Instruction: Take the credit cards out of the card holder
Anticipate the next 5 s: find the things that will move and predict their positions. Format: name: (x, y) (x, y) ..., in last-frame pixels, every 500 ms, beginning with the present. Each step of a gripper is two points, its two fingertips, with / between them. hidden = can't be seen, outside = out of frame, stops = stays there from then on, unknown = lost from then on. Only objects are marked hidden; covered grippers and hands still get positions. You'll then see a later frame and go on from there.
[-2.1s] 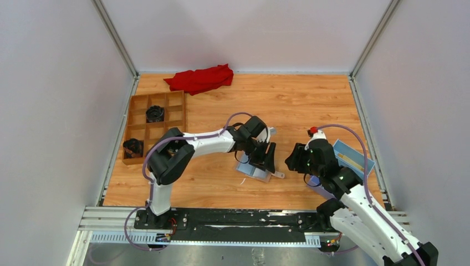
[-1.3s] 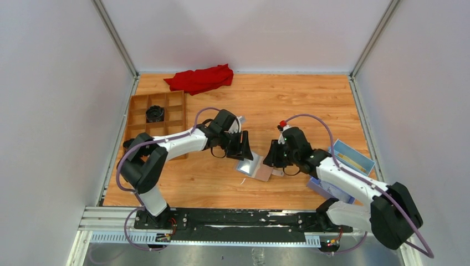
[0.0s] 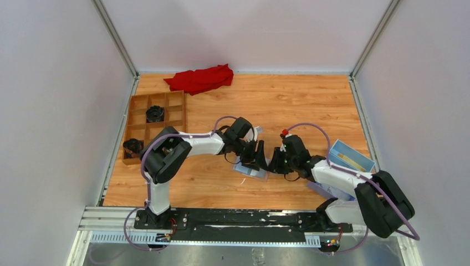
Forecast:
robot's left gripper: (260, 169)/(268, 169) (260, 170)/(268, 169) (260, 170)/(267, 170) (255, 162)/(263, 161) (239, 158)/(249, 158) (233, 157)/(243, 157) (232, 160)/(242, 160) (237, 162)/(247, 163) (256, 160)/(265, 161) (248, 155)/(258, 155) (236, 149)/(245, 149)

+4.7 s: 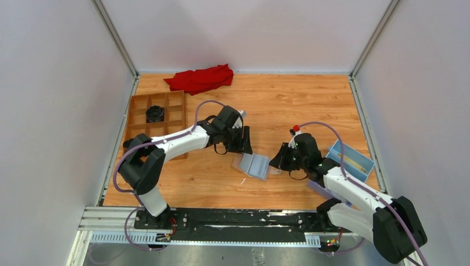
robot's left gripper: (243, 152)/(252, 152) (233, 149)/(243, 149) (230, 156)/(239, 156) (225, 150)/(235, 151) (240, 154)/(247, 152) (253, 156)/(260, 156) (253, 155)/(261, 154) (241, 155)/(249, 155) (237, 157)/(246, 157) stops
robot's right gripper: (270, 163)/(271, 163) (264, 165)/(265, 166) (259, 163)/(261, 163) (249, 161)/(250, 161) (246, 156)/(248, 156) (264, 163)/(267, 164) (260, 165)/(263, 165) (256, 165)/(258, 165) (253, 164)/(255, 165) (258, 159)/(260, 160) (257, 164)/(259, 164)

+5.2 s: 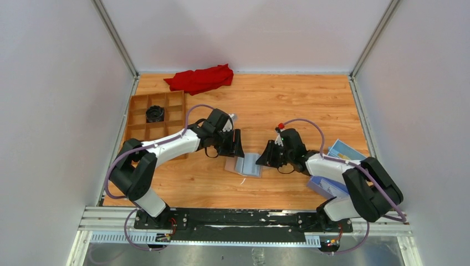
robot's left gripper: (235, 155)/(244, 155) (235, 155)/(244, 155) (236, 156)/(245, 156) (234, 154)/(243, 154) (227, 154)/(236, 153) (227, 158)/(233, 157) (229, 161)/(232, 161) (230, 160)/(233, 160) (229, 158)/(234, 158) (214, 147)/(223, 148) (211, 139)/(222, 139)
robot's right gripper: (257, 162)/(259, 163) (254, 163)/(257, 164) (247, 158)/(250, 158) (250, 157)/(253, 158) (250, 161)/(255, 162) (251, 163)/(255, 164) (251, 164)/(254, 164) (245, 160)/(248, 160) (233, 157)/(238, 157) (229, 159)/(236, 159) (226, 161)/(233, 161)

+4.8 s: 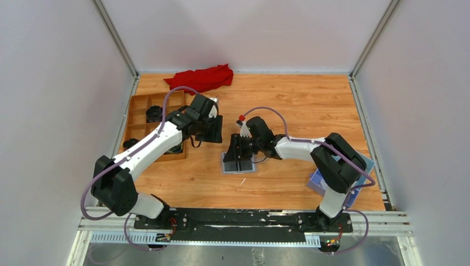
robot's left gripper: (210, 139)/(221, 140) (216, 145)/(229, 146) (222, 156)/(233, 155) (225, 159)/(229, 158) (225, 160)/(228, 160) (226, 159)/(229, 159) (225, 159)/(229, 158) (224, 158)/(228, 158) (218, 155)/(227, 155) (217, 147)/(231, 148) (215, 147)/(232, 150)
robot's right gripper: (224, 161)/(230, 161) (234, 160)/(241, 160) (236, 165)/(240, 165) (236, 163)/(240, 163) (238, 161)/(238, 161) (238, 161)/(238, 161) (244, 160)/(244, 160) (249, 160)/(249, 160) stops

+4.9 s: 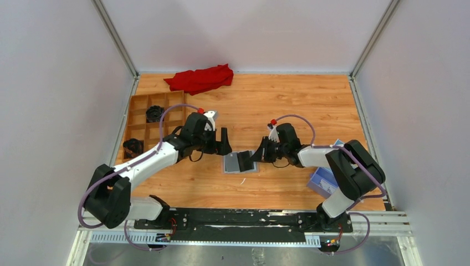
black credit card: (246, 160) (245, 160) (244, 160) (243, 160) (243, 160) (242, 160) (241, 160) (242, 159) (246, 153) (250, 143) (253, 138)
robot's left gripper: (214, 147)/(231, 150) (221, 151)/(236, 153) (226, 153)/(240, 155) (231, 156)/(244, 156) (231, 160)/(244, 158) (234, 159)/(247, 156) (238, 159)/(249, 156) (242, 158)/(245, 158) (244, 159)/(244, 159) (252, 140)/(252, 140) (253, 140)/(253, 140)
robot's right gripper: (250, 159)/(250, 159) (248, 158)/(251, 159) (246, 157)/(250, 158) (245, 157)/(248, 158) (245, 157)/(248, 158) (245, 157)/(248, 159) (244, 158)/(247, 159) (244, 158)/(246, 159) (253, 153)/(258, 156) (265, 142)/(271, 144) (263, 133)/(265, 135)

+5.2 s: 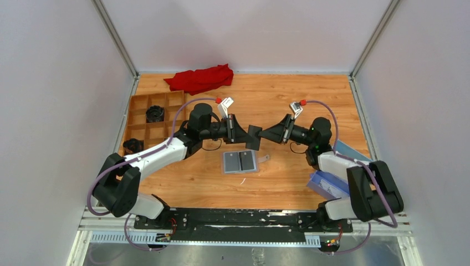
black credit card: (253, 137) (254, 137) (274, 127) (323, 141) hidden hidden hidden hidden hidden (334, 162) (331, 158)
blue divided tray: (341, 172) (341, 172) (341, 172) (341, 172) (341, 172) (341, 172) (341, 172) (340, 172) (336, 170) (327, 163) (325, 157)
robot's left gripper: (254, 139)/(254, 139) (254, 138)/(254, 138) (251, 135)/(260, 134) (249, 135)/(258, 135) (245, 101)/(253, 100) (237, 102)/(244, 97) (239, 98)/(245, 92) (241, 96)/(247, 89) (240, 96)/(246, 89) (238, 93)/(244, 85) (236, 92)/(242, 84)
robot's right gripper: (259, 133)/(260, 134) (255, 135)/(255, 135) (276, 126)/(276, 126) (323, 141)/(323, 141) (329, 142)/(329, 142) (334, 155)/(334, 155) (335, 171)/(335, 171) (338, 175)/(338, 175) (332, 162)/(332, 162) (324, 144)/(324, 144) (336, 147)/(336, 147)

